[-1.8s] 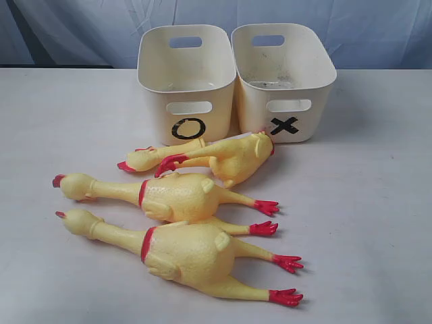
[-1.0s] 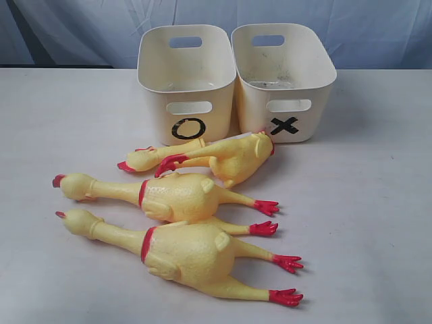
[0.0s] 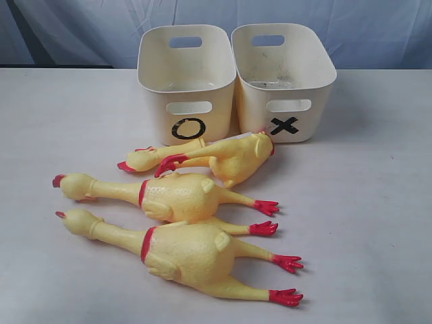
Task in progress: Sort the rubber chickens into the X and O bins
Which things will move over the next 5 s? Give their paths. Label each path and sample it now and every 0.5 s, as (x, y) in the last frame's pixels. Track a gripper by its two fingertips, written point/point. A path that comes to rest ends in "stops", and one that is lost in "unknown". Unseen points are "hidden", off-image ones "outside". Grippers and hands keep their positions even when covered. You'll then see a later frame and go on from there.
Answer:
robot's right gripper: outside outside outside outside outside outside outside outside (314, 159)/(314, 159) (260, 224)/(260, 224) (213, 256)/(215, 244)

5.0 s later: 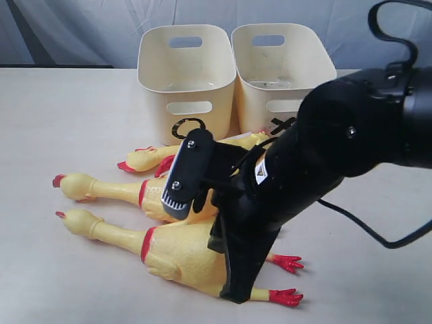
whole yellow rubber chicken: (184, 255) (184, 255) (184, 256) (185, 260) (188, 274) (188, 265) (179, 170) (169, 75) (169, 26) (174, 8) (189, 8)
robot's right gripper: (213, 256)/(215, 244) (200, 289)/(216, 227) (197, 295)/(215, 236) (196, 302)/(215, 245) (201, 307)/(217, 260) outside/(226, 284) (140, 206)/(178, 163) (127, 100)/(178, 77) outside outside outside

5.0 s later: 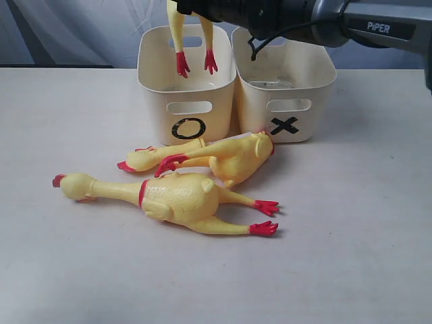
whole yellow rubber chicken: (189, 8) (185, 24) (185, 29) (185, 30) (186, 40) (188, 56) stops
robot's right gripper: outside (174, 31)/(205, 33) (174, 38)/(206, 39) (175, 39)/(206, 40) (173, 22)/(205, 23) (171, 10)/(213, 11) outside (196, 36)/(196, 36) (218, 134)/(223, 123) (199, 157)/(205, 122) (201, 171)/(204, 138)

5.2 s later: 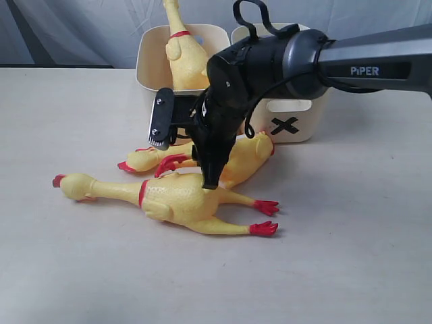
headless rubber chicken body: (228, 157) (223, 152) (202, 116) (191, 40) (251, 8) (273, 35) (270, 73) (273, 73) stops
whole yellow rubber chicken: (170, 200) (169, 203) (168, 210) stops
robot's right gripper: (202, 167)/(203, 148) (205, 163)/(206, 153) (171, 88)/(177, 79) outside outside (282, 4)/(290, 5) (266, 13)/(303, 15) (204, 83)/(224, 43) (227, 142)/(228, 112) (236, 159)/(233, 126) (230, 161)/(226, 133)

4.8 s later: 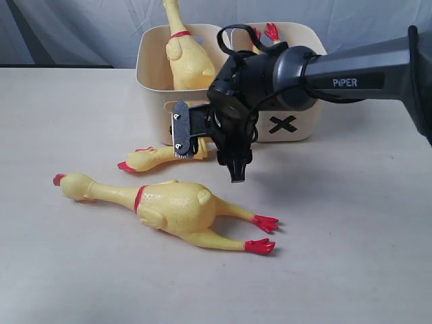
rubber chicken head with white tube: (177, 153) (177, 153) (177, 153) (178, 152) (179, 151) (175, 152) (169, 144) (166, 120) (163, 80) (227, 38) (279, 11)
robot's right gripper: (233, 161)/(229, 130) (232, 157)/(227, 130) (232, 159)/(228, 132) (236, 153)/(235, 130) (241, 158)/(240, 146) (246, 157)/(245, 150) (229, 144)/(229, 136) (224, 122)/(224, 114) (229, 88)/(230, 79) (285, 47)/(289, 39) (311, 43)/(318, 37)

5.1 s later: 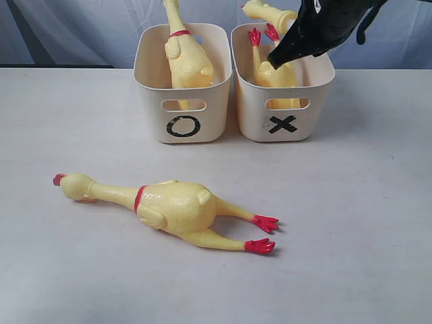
rubber chicken head with white tube: (279, 18) (284, 30) (270, 70) stops
robot's left gripper: outside outside outside outside outside outside outside outside (38, 120)/(52, 140) (96, 139)/(100, 163) (130, 158)/(131, 199)
robot's right gripper: (308, 49)/(315, 43) (303, 53)/(312, 47) (299, 59)/(336, 36) (321, 55)/(351, 43) (364, 95)/(364, 95) (429, 158)/(429, 158) outside outside outside outside outside

